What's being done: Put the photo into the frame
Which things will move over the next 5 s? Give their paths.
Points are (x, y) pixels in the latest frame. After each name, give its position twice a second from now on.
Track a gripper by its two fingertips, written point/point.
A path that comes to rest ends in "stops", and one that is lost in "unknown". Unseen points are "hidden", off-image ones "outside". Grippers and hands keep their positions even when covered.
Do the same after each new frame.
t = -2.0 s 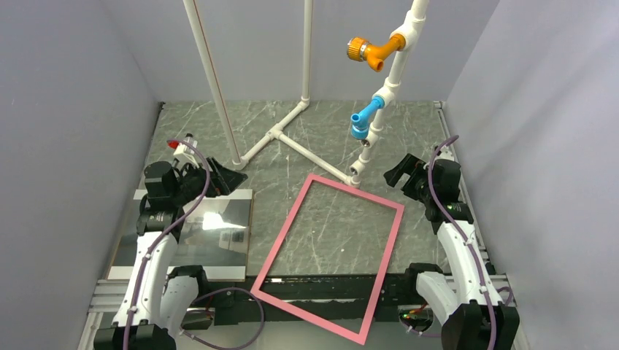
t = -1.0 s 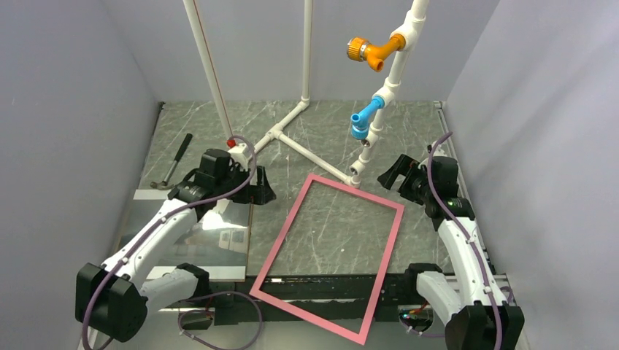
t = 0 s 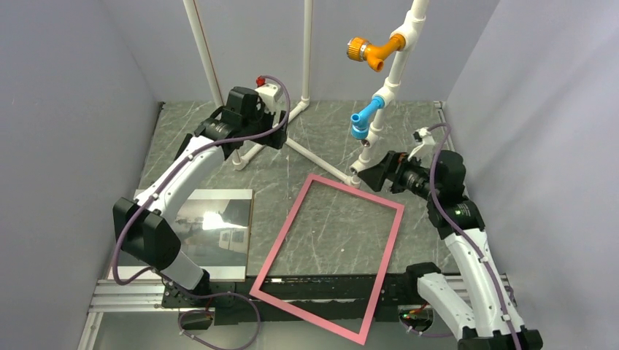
white pipe stand with orange and blue taps: (315, 101) (315, 101) (315, 101) (309, 100) (295, 98) (277, 94) (265, 93) (254, 91) (243, 91) (236, 90) (235, 90)
robot's left gripper: (262, 129)/(286, 138) (250, 115)/(276, 127) (238, 105)/(264, 115) (233, 112)/(259, 121) (222, 119)/(249, 125) (211, 127)/(239, 131) (201, 129)/(230, 131) (193, 130)/(222, 130) (181, 131)/(210, 130) stops
robot's right gripper: (359, 172)/(380, 171) (335, 173)/(355, 169) (335, 167)/(357, 166) (337, 162)/(361, 161) (333, 152)/(358, 152) (325, 149)/(349, 150) (317, 146)/(340, 147) (308, 144)/(329, 145) (299, 145)/(320, 147) (291, 145)/(311, 147) (291, 142)/(311, 145)

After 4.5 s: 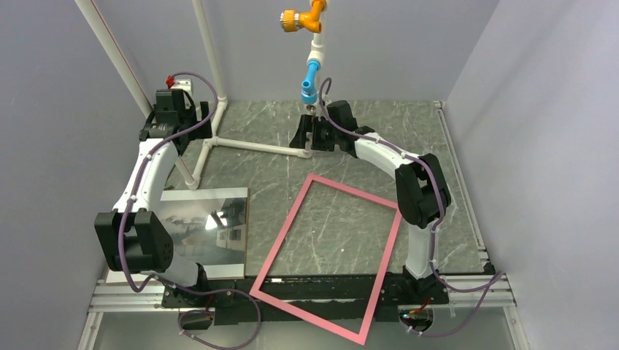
robot's left gripper: (175, 132)/(204, 130) (179, 133)/(208, 131) (181, 138)/(210, 136) (183, 141)/(211, 139) (186, 144)/(213, 141) (186, 144)/(213, 141) (182, 141)/(209, 138) (193, 143)/(217, 139) (217, 149)/(240, 147) (258, 190)/(279, 193) (268, 215)/(289, 222)
robot's right gripper: (291, 145)/(311, 147) (291, 141)/(311, 144) (293, 139)/(314, 142) (294, 140)/(316, 143) (295, 140)/(317, 144) (307, 138)/(331, 142) (309, 140)/(333, 142) (312, 144)/(335, 146) (314, 158)/(337, 160) (338, 175)/(358, 184) (354, 183)/(376, 195)

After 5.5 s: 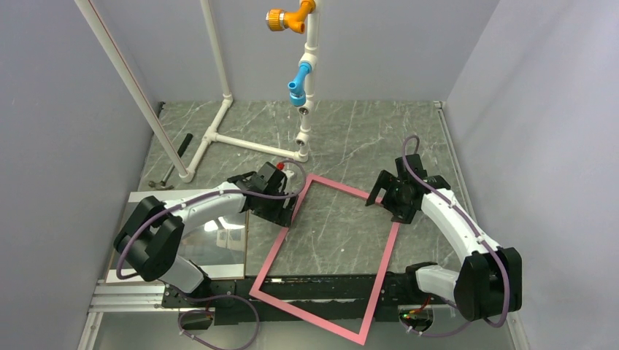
pink wooden picture frame: (331, 253) (331, 253) (325, 251) (317, 243) (315, 239) (314, 239) (312, 235) (315, 228) (312, 223) (310, 220) (310, 218)
robot's left gripper: (270, 217)/(290, 225) (282, 223)/(294, 229) (280, 225)/(284, 226) (269, 224)/(274, 224) (262, 223)/(272, 223) (255, 215)/(280, 218) (272, 211)/(297, 218) (311, 217)/(333, 225) (346, 230)/(366, 238) (355, 233)/(373, 239) (362, 234)/(373, 237)
robot's right gripper: (368, 204)/(392, 218) (376, 217)/(401, 232) (371, 220)/(396, 235) (356, 221)/(382, 231) (357, 220)/(378, 226) (358, 207)/(375, 210) (365, 207)/(368, 208) (370, 200)/(375, 201) (372, 202)/(377, 203) (367, 198)/(372, 199) (368, 198)/(373, 199)

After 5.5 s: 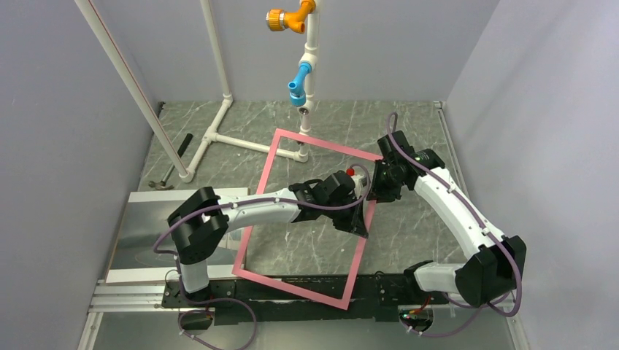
pink wooden picture frame: (310, 217) (310, 221) (312, 220) (314, 219) (315, 220) (317, 219) (325, 212) (330, 202) (327, 192) (324, 189) (320, 187)
robot's left gripper: (366, 235)/(366, 235) (361, 236)/(362, 236) (363, 236)/(364, 236) (361, 234)/(362, 234) (361, 230)/(362, 230) (357, 218)/(374, 226) (362, 204)/(387, 219) (364, 219)/(374, 225) (358, 221)/(365, 224) (354, 207)/(360, 210) (344, 203)/(348, 205)
robot's right gripper: (369, 198)/(374, 200) (357, 197)/(379, 204) (363, 198)/(380, 206) (364, 197)/(378, 205) (364, 190)/(366, 192) (367, 180)/(370, 182) (376, 170)/(380, 174) (376, 167)/(380, 170) (373, 167)/(378, 172) (364, 152)/(375, 162) (366, 155)/(374, 157)

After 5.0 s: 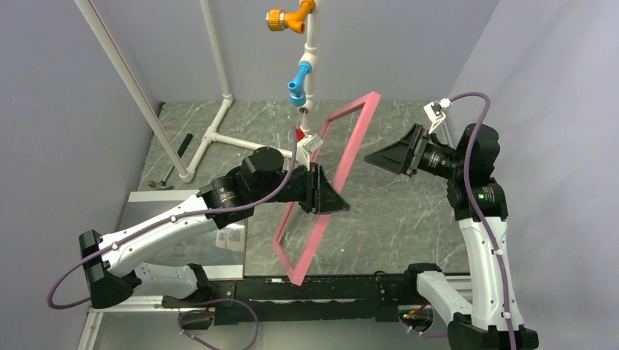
pink wooden picture frame: (320, 187) (336, 178) (334, 177) (334, 176) (334, 176) (334, 177) (336, 181) (340, 188) (342, 190) (344, 191) (344, 197)
robot's left gripper: (346, 204)/(349, 205) (352, 194)/(353, 194) (348, 191)/(347, 190) (349, 189)/(347, 188) (349, 189)/(347, 188) (347, 190)/(345, 190) (330, 191)/(341, 192) (309, 199)/(326, 201) (294, 198)/(314, 201) (287, 217)/(293, 219) (286, 228)/(300, 232)
robot's right gripper: (366, 156)/(374, 157) (367, 171)/(384, 180) (361, 192)/(377, 205) (335, 181)/(349, 190) (325, 178)/(332, 184) (329, 181)/(333, 183) (349, 195)/(355, 197) (370, 205)/(377, 208) (380, 208)/(386, 211) (386, 207)/(391, 211) (390, 211)/(396, 215)

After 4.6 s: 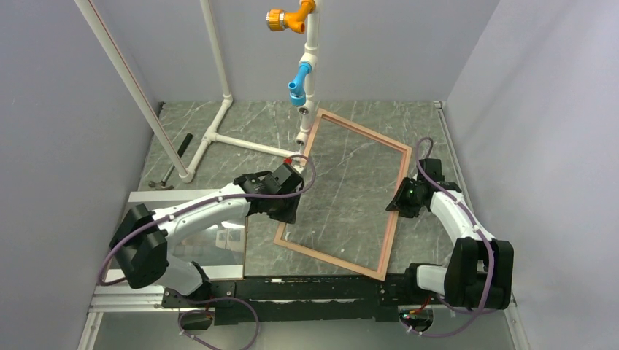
pink wooden picture frame: (344, 191) (344, 198) (346, 195) (356, 180) (354, 183) (355, 183) (358, 187) (361, 194) (362, 200) stops
robot's left gripper: (289, 220)/(295, 221) (284, 231)/(306, 239) (271, 232)/(297, 241) (273, 226)/(299, 235) (276, 211)/(299, 214) (290, 211)/(310, 213) (303, 236)/(322, 241) (312, 249)/(332, 256) (311, 258)/(331, 264) (313, 258)/(335, 266) (318, 245)/(339, 254)
robot's right gripper: (388, 208)/(394, 212) (390, 212)/(395, 215) (390, 207)/(395, 210) (396, 189)/(402, 192) (386, 192)/(409, 205) (378, 200)/(400, 214) (385, 194)/(408, 207) (391, 196)/(415, 209) (394, 204)/(416, 221) (397, 205)/(418, 224) (393, 198)/(414, 217)

